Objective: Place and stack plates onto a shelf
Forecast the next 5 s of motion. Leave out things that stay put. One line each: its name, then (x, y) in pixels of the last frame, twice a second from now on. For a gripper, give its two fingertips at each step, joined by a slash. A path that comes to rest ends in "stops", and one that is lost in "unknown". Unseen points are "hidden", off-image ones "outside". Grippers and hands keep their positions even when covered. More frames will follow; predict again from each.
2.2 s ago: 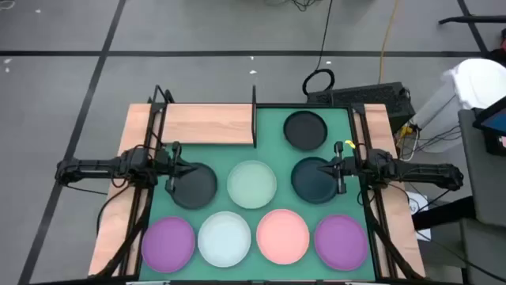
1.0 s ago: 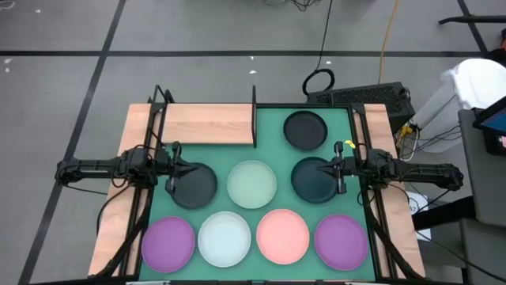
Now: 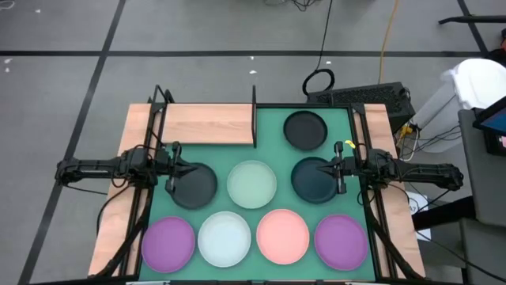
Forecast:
robot's left gripper: (198, 168)/(198, 168) (198, 168)/(198, 168) (198, 168)/(198, 168) (198, 167)/(198, 167) (198, 161)/(198, 161) (194, 154)/(194, 154) (186, 144)/(186, 144) (187, 146)/(187, 146) (188, 146)/(188, 146) (188, 149)/(188, 150) (197, 165)/(197, 168)
robot's right gripper: (315, 169)/(315, 169) (315, 169)/(315, 169) (315, 169)/(315, 169) (315, 169)/(315, 169) (315, 169)/(315, 169) (315, 169)/(315, 169) (315, 169)/(315, 169) (323, 160)/(323, 160) (316, 152)/(316, 152) (304, 158)/(304, 158) (294, 171)/(294, 171)

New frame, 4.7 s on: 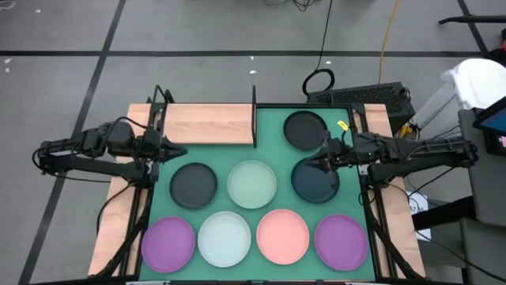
robot's left gripper: (190, 152)/(190, 154) (200, 173)/(200, 175) (199, 187)/(199, 193) (197, 199)/(196, 211) (201, 203)/(200, 215) (194, 201)/(195, 212) (193, 205)/(193, 210) (193, 208)/(193, 208) (191, 209)/(191, 209) (193, 212)/(193, 212) (194, 204)/(193, 205)
robot's right gripper: (302, 163)/(302, 163) (289, 176)/(289, 176) (284, 180)/(284, 180) stops

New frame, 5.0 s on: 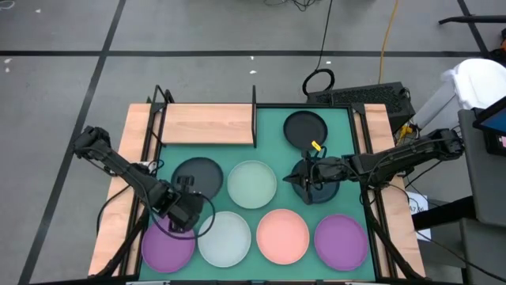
dark gray plate: (197, 180) (206, 164) (208, 140) (200, 128) (192, 124) (184, 123) (179, 122) stops
robot's left gripper: (194, 204)/(193, 205) (201, 187)/(201, 187) (206, 164)/(206, 164) (202, 150)/(203, 151) (197, 145)/(197, 146) (191, 140)/(192, 141) (188, 136)/(189, 138) (187, 136)/(188, 137) (187, 136)/(188, 138) (189, 139)/(190, 140) (192, 137)/(193, 139)

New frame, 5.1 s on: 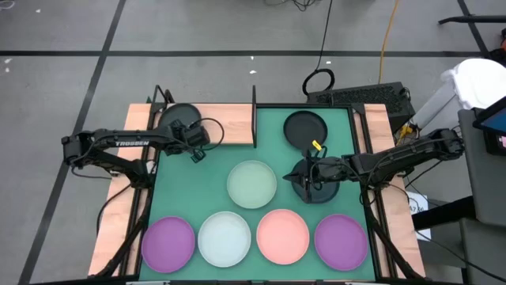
robot's left gripper: (192, 137)/(193, 139) (190, 135)/(193, 138) (193, 133)/(196, 137) (197, 138)/(200, 142) (198, 145)/(201, 150) (199, 150)/(201, 156) (200, 152)/(202, 158) stops
robot's right gripper: (282, 177)/(282, 177) (282, 177)/(282, 177) (282, 176)/(282, 176) (281, 170)/(281, 170) (290, 164)/(290, 164) (289, 180)/(289, 180) (296, 182)/(297, 181) (289, 189)/(290, 183) (274, 199)/(271, 188) (273, 201)/(269, 192) (270, 202)/(265, 194)

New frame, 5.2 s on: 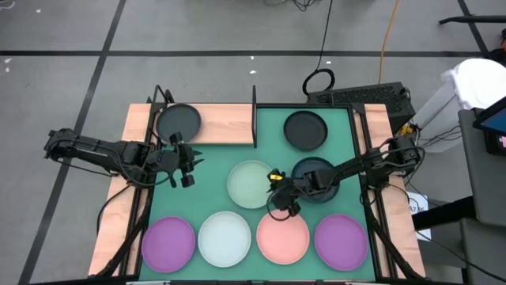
light green plate: (251, 184) (252, 184) (254, 180) (253, 176) (247, 172) (238, 162) (230, 150) (223, 135) (217, 119) (214, 110) (215, 111)
robot's left gripper: (203, 154)/(204, 159) (203, 154)/(204, 159) (203, 154)/(204, 159) (203, 154)/(204, 159) (203, 154)/(204, 159) (204, 147)/(206, 153) (191, 133)/(194, 139) (191, 133)/(194, 139) (192, 137)/(195, 142) stops
robot's right gripper: (269, 200)/(265, 193) (270, 198)/(268, 193) (268, 196)/(268, 196) (266, 192)/(266, 192) (258, 196)/(258, 196) (250, 190)/(250, 190) (241, 170)/(241, 170) (234, 144)/(234, 144) (226, 137)/(226, 137) (221, 135)/(221, 134) (222, 133)/(222, 133)

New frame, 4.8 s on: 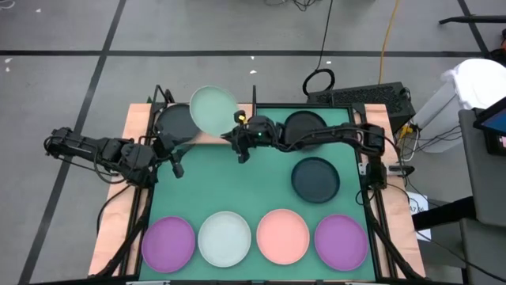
light green plate: (214, 111) (217, 110) (219, 116) (224, 119) (227, 119) (228, 121) (229, 123) stops
robot's right gripper: (221, 134)/(221, 134) (223, 134)/(223, 134) (225, 140)/(225, 140) (230, 140)/(230, 140) (232, 139)/(232, 139) (232, 142)/(232, 141) (230, 142)/(230, 138) (231, 141)/(231, 134) (237, 142)/(237, 141) (237, 140)/(237, 140) (231, 148)/(231, 148)

